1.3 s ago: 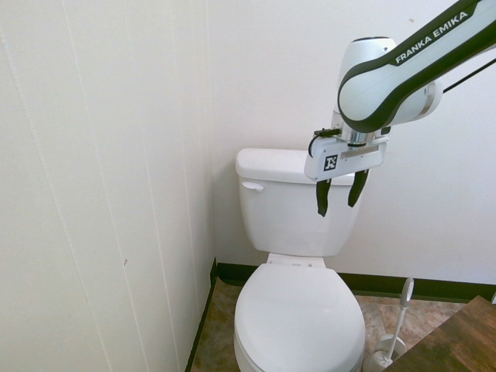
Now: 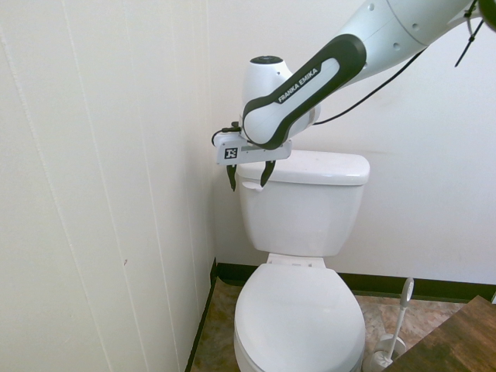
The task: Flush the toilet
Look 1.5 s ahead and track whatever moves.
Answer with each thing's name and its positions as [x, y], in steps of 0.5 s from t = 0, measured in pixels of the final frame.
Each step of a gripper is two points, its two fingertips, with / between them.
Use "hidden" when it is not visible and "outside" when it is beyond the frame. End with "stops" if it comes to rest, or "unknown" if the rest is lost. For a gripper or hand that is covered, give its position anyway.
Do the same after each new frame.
robot gripper: [233, 191]/[262, 187] [238, 183]/[253, 182] [243, 181]/[248, 180] [247, 184]/[248, 184]

